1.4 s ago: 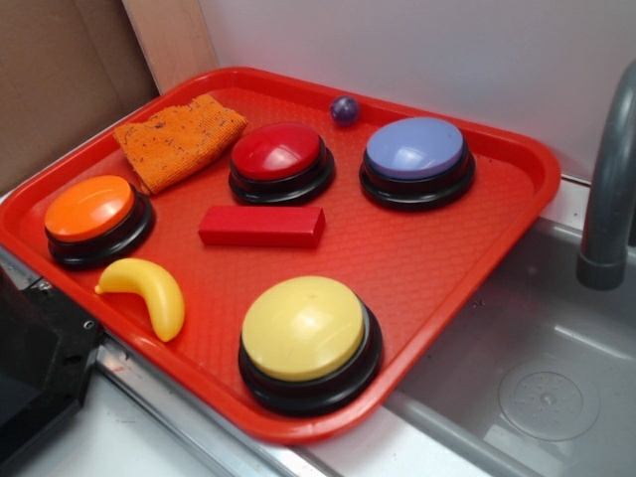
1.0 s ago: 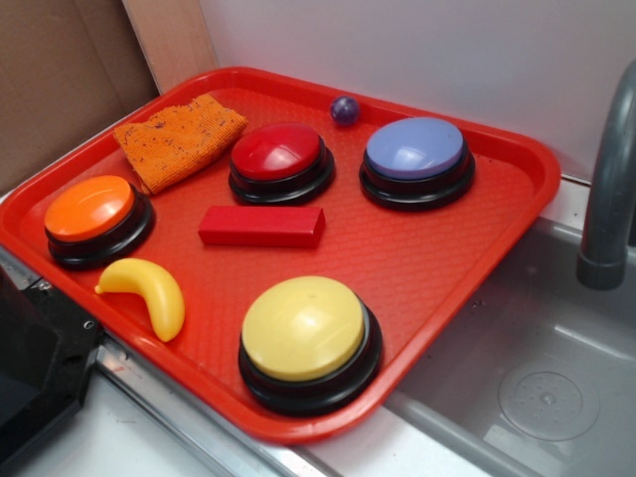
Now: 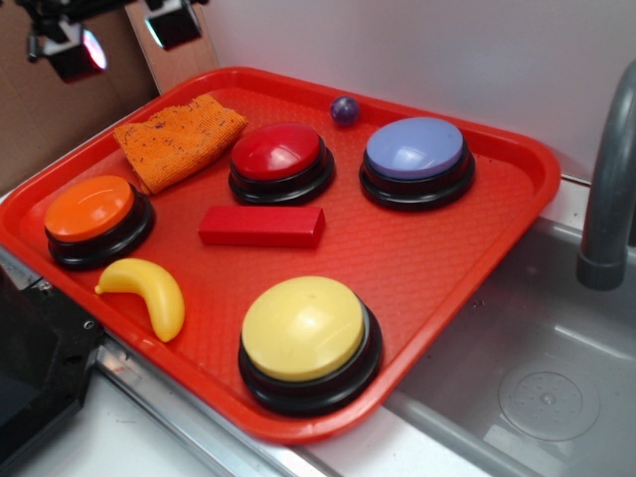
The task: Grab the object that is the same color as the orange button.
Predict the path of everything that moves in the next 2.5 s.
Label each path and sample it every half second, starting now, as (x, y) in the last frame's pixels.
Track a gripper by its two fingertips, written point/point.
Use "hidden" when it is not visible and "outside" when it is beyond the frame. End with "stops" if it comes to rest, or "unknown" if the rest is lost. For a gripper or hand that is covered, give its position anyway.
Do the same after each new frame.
robot's right gripper: (102, 74)/(177, 46) (170, 99)/(233, 68) (198, 136)/(258, 110) (207, 142)/(251, 124) (210, 140)/(231, 132) (191, 90)/(211, 85)

